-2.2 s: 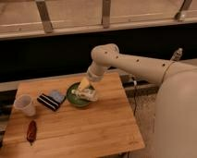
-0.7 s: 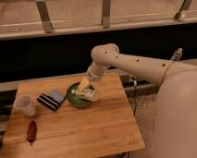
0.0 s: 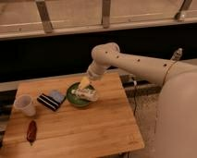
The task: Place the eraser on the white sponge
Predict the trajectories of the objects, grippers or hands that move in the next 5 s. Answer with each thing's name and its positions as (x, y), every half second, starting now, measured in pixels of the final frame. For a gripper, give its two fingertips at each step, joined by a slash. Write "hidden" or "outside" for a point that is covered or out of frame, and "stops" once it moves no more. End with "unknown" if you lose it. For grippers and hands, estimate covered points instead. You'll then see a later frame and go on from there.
robot's right gripper: (81, 90)/(96, 81) (70, 84)/(79, 70) (64, 84)/(72, 69) (72, 88)/(81, 76) (67, 94)/(77, 83) (55, 93)/(68, 82) (47, 94)/(57, 80) (44, 95)/(54, 81) (36, 103)/(45, 88) (38, 107)/(46, 94) (39, 107)/(48, 95)

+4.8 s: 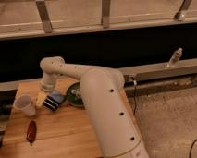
black eraser with white stripes: (48, 102) (48, 102) (48, 102) (48, 102) (48, 103) (48, 106) (46, 108) (46, 106) (48, 101) (54, 97) (58, 95)
pale blue-white sponge: (57, 97) (57, 97) (57, 97) (57, 97) (58, 97) (61, 95) stops
robot's right gripper: (39, 107)/(48, 94) (38, 107)/(46, 95) (38, 109)/(47, 97) (40, 111)/(49, 100) (41, 110)/(49, 100) (44, 108)/(48, 104) (46, 106)/(46, 106) (46, 104)/(47, 103) (48, 100)/(48, 99) (54, 93)/(55, 92) (59, 94)/(59, 93)

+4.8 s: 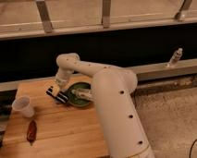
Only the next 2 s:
black eraser with white stripes: (57, 95) (58, 95) (60, 93) (60, 91) (60, 91)
robot's right gripper: (58, 93)/(58, 92) (58, 92)/(59, 92) (58, 88)/(59, 87) (55, 91)/(62, 85) (53, 93)/(64, 83)

